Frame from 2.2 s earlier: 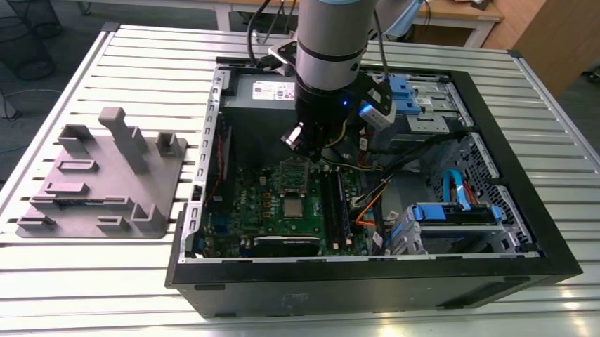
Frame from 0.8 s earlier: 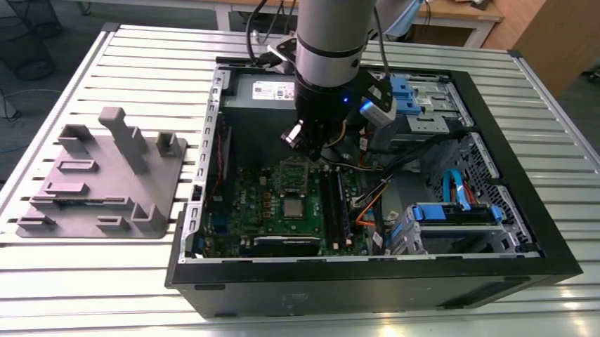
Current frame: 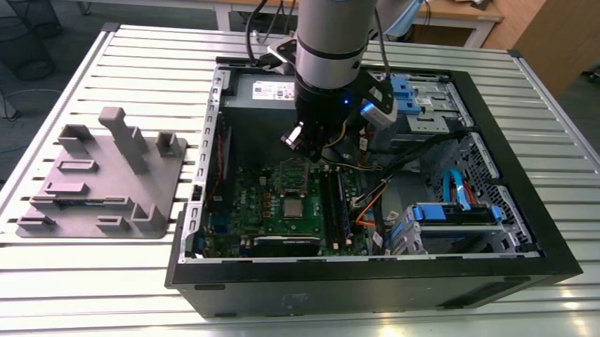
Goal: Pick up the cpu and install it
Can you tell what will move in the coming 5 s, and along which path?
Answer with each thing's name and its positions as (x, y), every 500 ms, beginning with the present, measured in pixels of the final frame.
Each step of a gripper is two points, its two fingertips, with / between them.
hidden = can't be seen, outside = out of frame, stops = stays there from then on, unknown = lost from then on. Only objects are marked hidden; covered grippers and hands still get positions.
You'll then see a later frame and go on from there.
metal CPU socket cover: (293, 175) (293, 176) (293, 176) (293, 177) (293, 178) (293, 180) (293, 182) (293, 183) (293, 200) (292, 208) (292, 208)
gripper: (316, 165)/(316, 165) (317, 165)/(316, 165) (317, 164)/(316, 164) (317, 165)/(317, 165) (317, 168)/(317, 168) (318, 172)/(317, 172) (318, 177)/(318, 177) (319, 182)/(318, 182) stops

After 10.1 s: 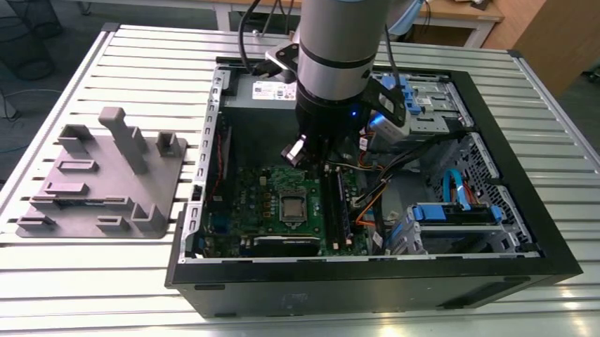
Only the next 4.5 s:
gripper: (320, 177)/(319, 178) (319, 174)/(319, 174) (320, 169)/(320, 170) (322, 170)/(322, 170) (322, 170)/(322, 170) (322, 168)/(322, 169) (321, 165)/(321, 165) stops

